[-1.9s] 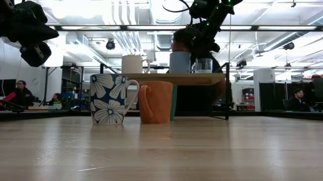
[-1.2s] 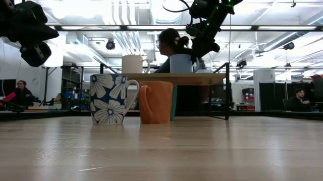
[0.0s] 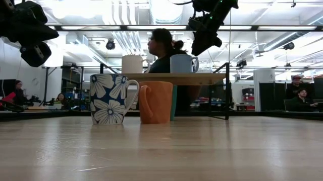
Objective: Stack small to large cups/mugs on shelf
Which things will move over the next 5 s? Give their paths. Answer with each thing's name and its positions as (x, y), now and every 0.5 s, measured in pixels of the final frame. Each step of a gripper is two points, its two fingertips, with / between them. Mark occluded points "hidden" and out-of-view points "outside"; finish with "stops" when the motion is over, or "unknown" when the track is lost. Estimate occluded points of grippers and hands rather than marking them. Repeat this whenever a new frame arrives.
robot's left gripper: (55, 35)/(55, 35) (54, 35)/(54, 35) (54, 35)/(54, 35) (55, 35)/(55, 35) (56, 31)/(56, 31) (60, 30)/(60, 30) (71, 33)/(71, 33) (80, 39)/(80, 39) (114, 43)/(114, 43) (125, 45)/(125, 45) (142, 46)/(137, 45)
robot's right gripper: (192, 54)/(194, 56) (188, 26)/(189, 29) (199, 16)/(199, 17) (237, 24)/(237, 24) (251, 55)/(251, 55) (258, 87)/(258, 87) stops

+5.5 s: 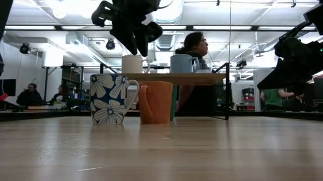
robot's left gripper: (147, 56)/(138, 55) (150, 59)/(141, 59) (149, 67)/(142, 66) (160, 62)/(154, 60) (155, 65)/(149, 63) (154, 70)/(148, 68) (156, 72)/(150, 70) (155, 77)/(150, 75) (155, 77)/(150, 76) (151, 77)/(150, 76) (152, 77)/(149, 76)

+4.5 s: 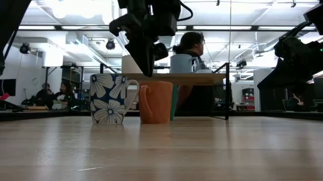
robot's left gripper: (151, 77)/(150, 76) (152, 77)/(149, 76) (152, 80)/(149, 79) (154, 81)/(152, 80) (151, 83)/(149, 83) (151, 83)/(151, 83) (154, 79)/(154, 79) stops

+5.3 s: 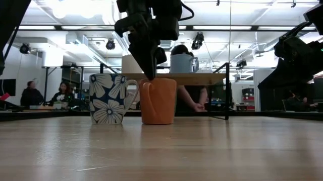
orange mug: (158, 101) (158, 101) (158, 102) (158, 102) (158, 102) (158, 102) (158, 102) (158, 102) (160, 98) (163, 93) (165, 87)
robot's left gripper: (154, 80)/(154, 80) (155, 80)/(155, 80) (156, 81)/(154, 80) (157, 82)/(155, 80) (158, 81)/(156, 80) (156, 83)/(154, 82) (155, 84)/(154, 83) (153, 87)/(153, 87) (152, 86)/(152, 86) (157, 79)/(157, 79) (160, 68)/(160, 68)

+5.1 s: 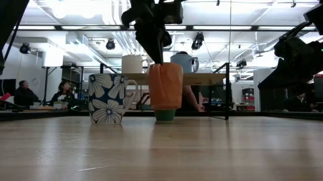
orange mug: (166, 86) (162, 74) (158, 63) (156, 51) (155, 53) (153, 54) (154, 56) (153, 58) (154, 61) stops
robot's left gripper: (162, 65)/(162, 65) (158, 48)/(158, 48) (152, 40)/(152, 40) (153, 33)/(153, 33) (149, 36)/(149, 36) (152, 37)/(152, 37) (151, 40)/(151, 40) (150, 42)/(150, 42) (151, 45)/(151, 45) (151, 47)/(151, 47) (153, 47)/(153, 47)

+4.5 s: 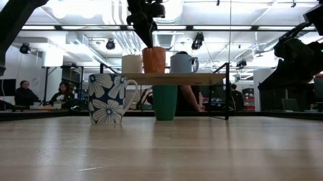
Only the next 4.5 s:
orange mug: (154, 62) (154, 63) (155, 63) (155, 63) (156, 63) (157, 64) (157, 64) (157, 64) (157, 64) (160, 64)
robot's left gripper: (151, 47)/(151, 47) (153, 47)/(153, 47) (152, 47)/(152, 47) (153, 49)/(153, 49) (154, 49)/(154, 49) (155, 50)/(155, 50) (155, 50)/(155, 50) (155, 50)/(155, 50) (155, 50)/(155, 50) (158, 48)/(158, 48)

